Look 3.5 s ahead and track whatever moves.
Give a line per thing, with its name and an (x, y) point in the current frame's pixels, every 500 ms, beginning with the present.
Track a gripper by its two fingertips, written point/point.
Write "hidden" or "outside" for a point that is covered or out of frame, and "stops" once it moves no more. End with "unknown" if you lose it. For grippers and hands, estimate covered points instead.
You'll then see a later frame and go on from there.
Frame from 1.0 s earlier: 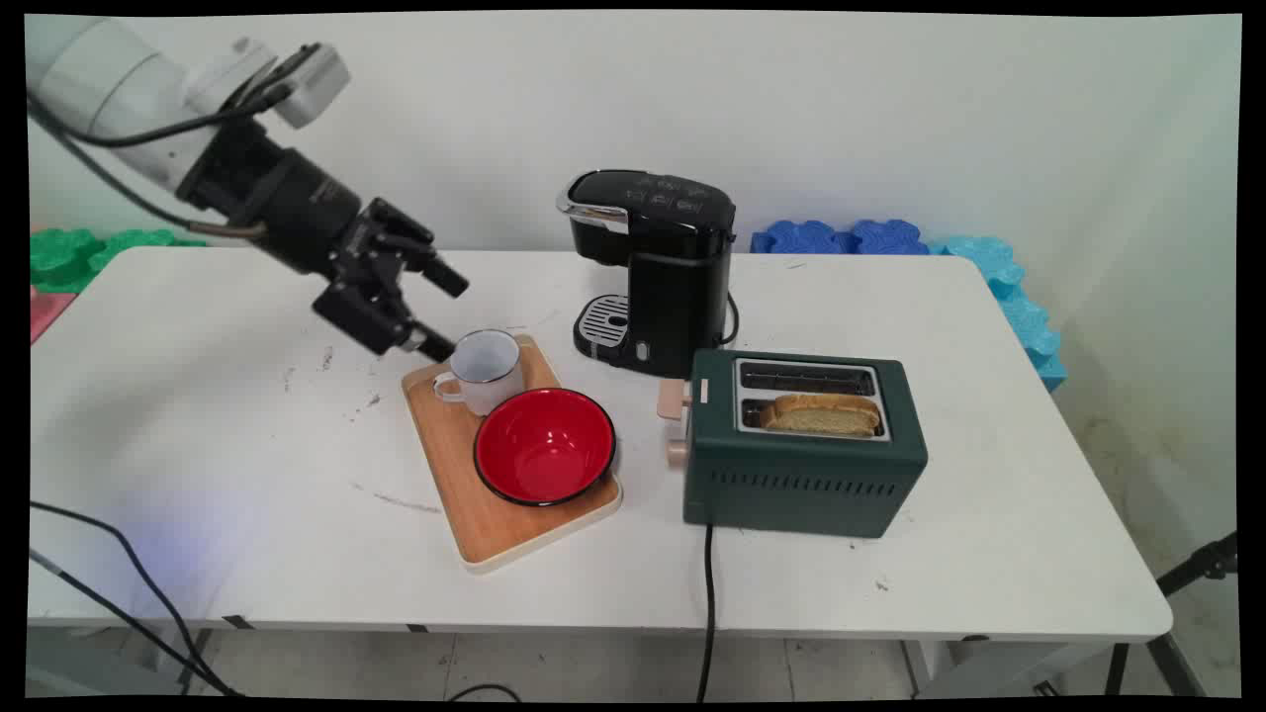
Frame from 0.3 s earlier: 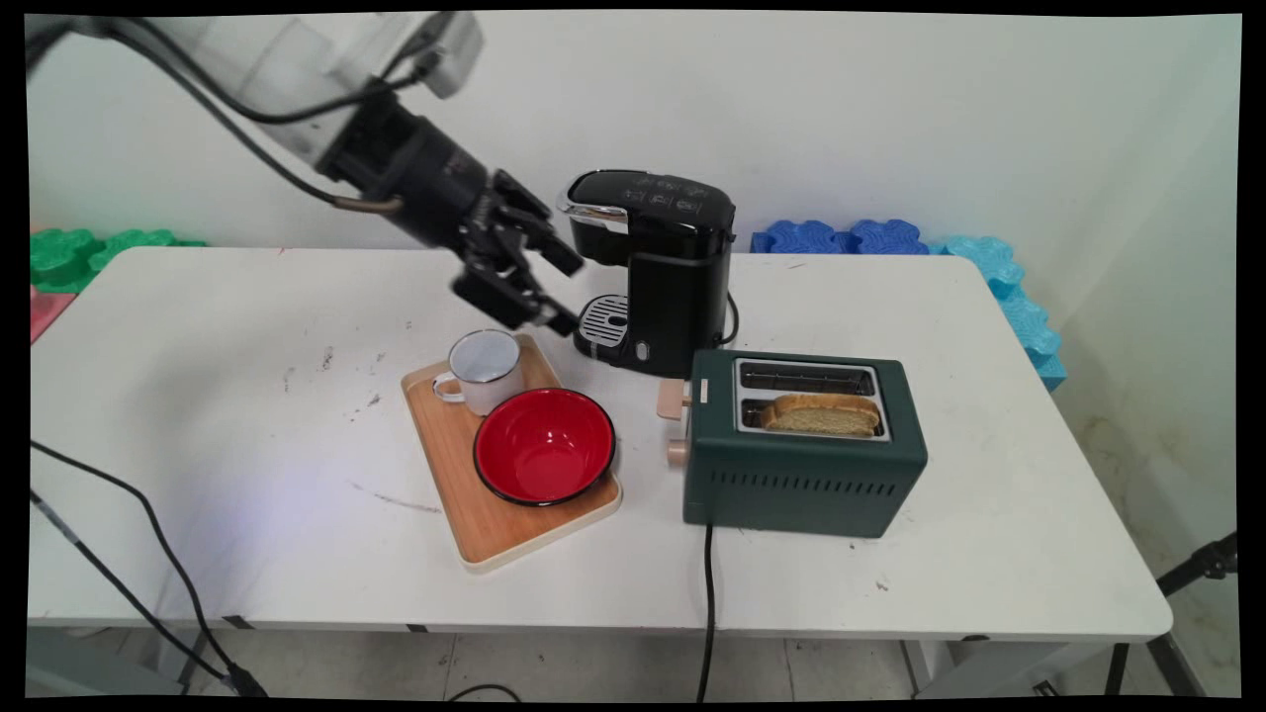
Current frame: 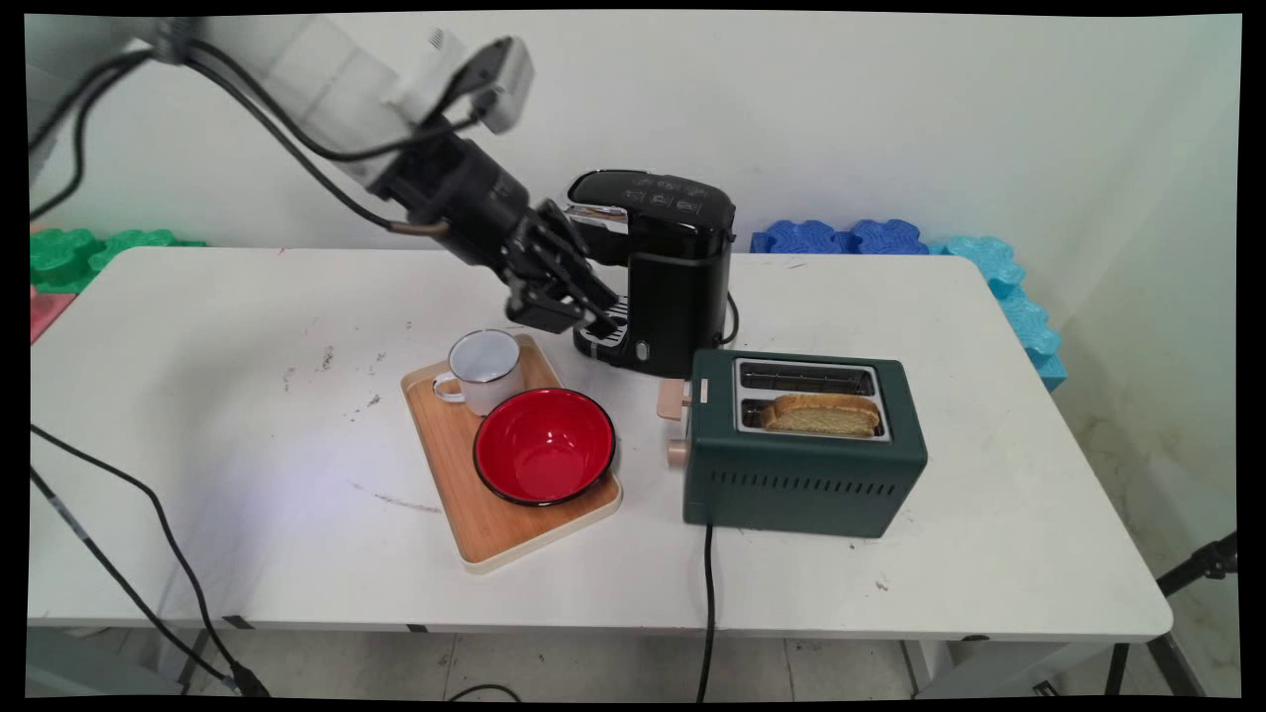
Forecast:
pink toaster lever: (671, 398) (671, 398) (671, 398) (671, 400) (671, 409) (671, 423) (671, 431) (671, 435)
black robot gripper: (607, 330)/(613, 303) (644, 346)/(648, 340) (661, 370)/(665, 364) (669, 389)/(671, 381) (675, 403)/(677, 395) (674, 415)/(676, 407) (673, 423)/(675, 415) (675, 427)/(677, 419)

